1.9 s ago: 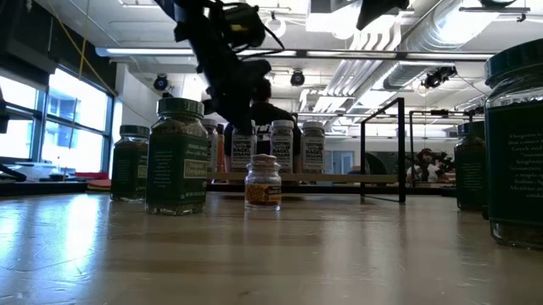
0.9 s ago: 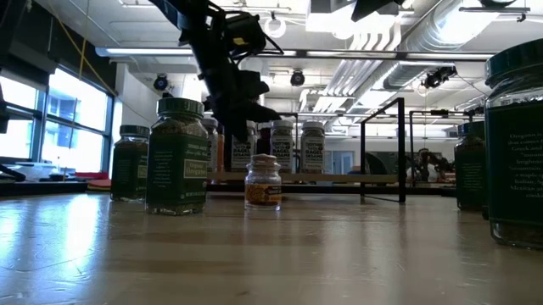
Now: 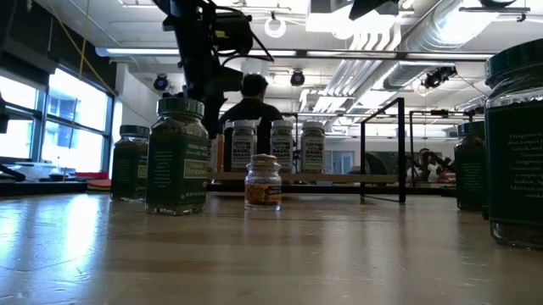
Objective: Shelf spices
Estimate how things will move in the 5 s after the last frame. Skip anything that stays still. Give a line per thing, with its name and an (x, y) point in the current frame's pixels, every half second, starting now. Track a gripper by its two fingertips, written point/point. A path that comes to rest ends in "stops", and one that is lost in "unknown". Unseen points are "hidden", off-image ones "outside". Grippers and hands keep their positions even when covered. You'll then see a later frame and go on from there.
robot's left gripper: (213, 139)/(213, 139) (213, 140)/(213, 140) (214, 138)/(214, 138) (206, 147)/(206, 147) (203, 148)/(203, 148) (196, 157)/(196, 157) (193, 156)/(193, 156) (214, 108)/(214, 108) (109, 63)/(108, 59) (92, 128)/(124, 114) (117, 156)/(149, 150)

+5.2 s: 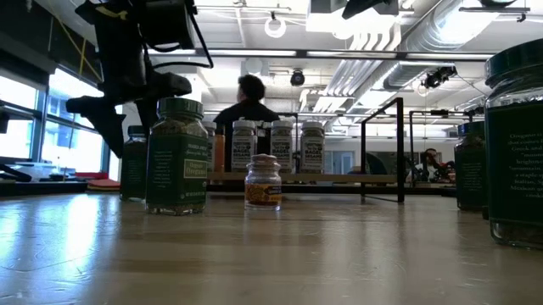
green oregano jar: (140, 164) (168, 132) (196, 100) (224, 68) (205, 111) (201, 124) (200, 126) (202, 130) (204, 133) (201, 140) (200, 143)
robot's left gripper: (122, 158)/(153, 154) (126, 156)/(155, 153) (139, 139)/(155, 132) (221, 66)/(220, 53) (212, 111)/(205, 108) (207, 120)/(199, 117) (206, 121)/(198, 117) (213, 122)/(206, 118) (211, 128)/(205, 123) (204, 135)/(198, 131) (201, 134)/(195, 132)

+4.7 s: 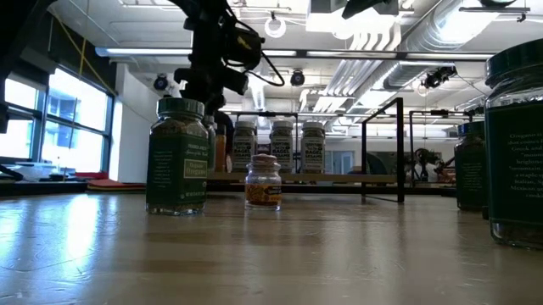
robot's left gripper: (203, 135)/(197, 132) (202, 135)/(195, 132) (205, 135)/(199, 131) (204, 135)/(199, 131) (208, 116)/(204, 113) (205, 92)/(204, 88) (202, 36)/(214, 25) (195, 39)/(204, 28) (175, 22)/(178, 10) outside outside
robot's right gripper: (342, 18)/(343, 18) (342, 18)/(343, 18) (342, 18)/(343, 18) (342, 18)/(343, 18) (341, 17)/(341, 17) (339, 15)/(339, 15) (333, 14)/(333, 15) outside/(404, 9) outside/(419, 29) (510, 81)/(458, 102) (518, 140)/(463, 148)

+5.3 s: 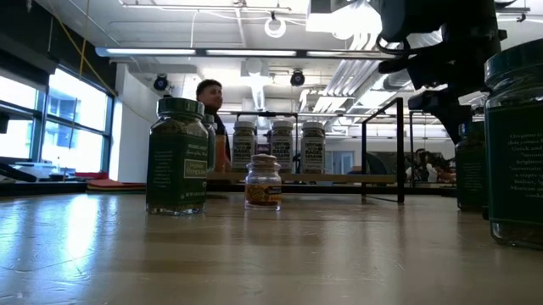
green oregano jar: (477, 166) (432, 108) (255, 97) (243, 132) (246, 141) (246, 142) (246, 142) (245, 142) (239, 142) stops
robot's right gripper: (509, 152)/(467, 156) (438, 91)/(424, 101) (257, 82)/(265, 90) (246, 122)/(255, 126) (244, 125)/(255, 129) (233, 112)/(244, 115) (250, 91)/(259, 95) (260, 131)/(262, 131) (254, 130)/(254, 130) (254, 120)/(255, 121) (236, 129)/(237, 129)

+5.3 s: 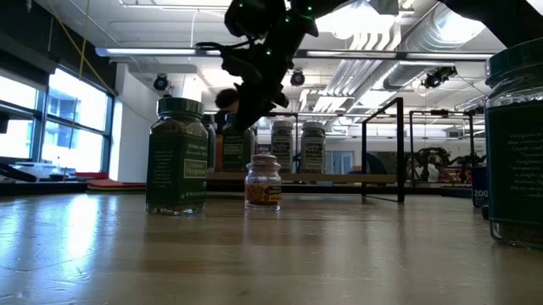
green oregano jar: (531, 144) (531, 144) (531, 144) (531, 144) (531, 144) (531, 144) (531, 144) (531, 144) (522, 145) (469, 78) (367, 79)
robot's right gripper: (237, 129)/(238, 130) (238, 130)/(239, 130) (240, 131)/(241, 131) (247, 124)/(248, 124) (308, 3)/(308, 5) outside outside outside/(468, 90) outside/(459, 139) (469, 68)/(428, 82) (315, 12)/(316, 27)

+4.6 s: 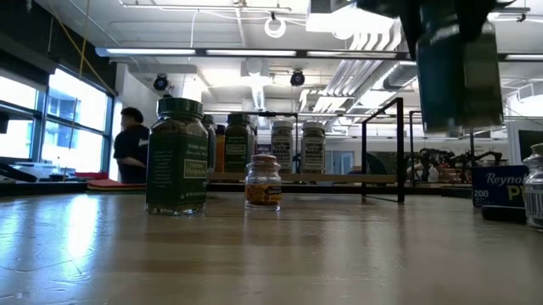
green oregano jar: (457, 61) (345, 84) (277, 118) (279, 137) (281, 142) stops
robot's right gripper: (460, 45)/(423, 60) (294, 36)/(299, 48) (268, 111)/(271, 116) (273, 126)/(275, 128) (269, 108)/(271, 111) (305, 90)/(308, 98) (280, 129)/(293, 136) (284, 129)/(296, 133) (272, 120)/(283, 129) (273, 135)/(276, 137) (280, 136)/(283, 138)

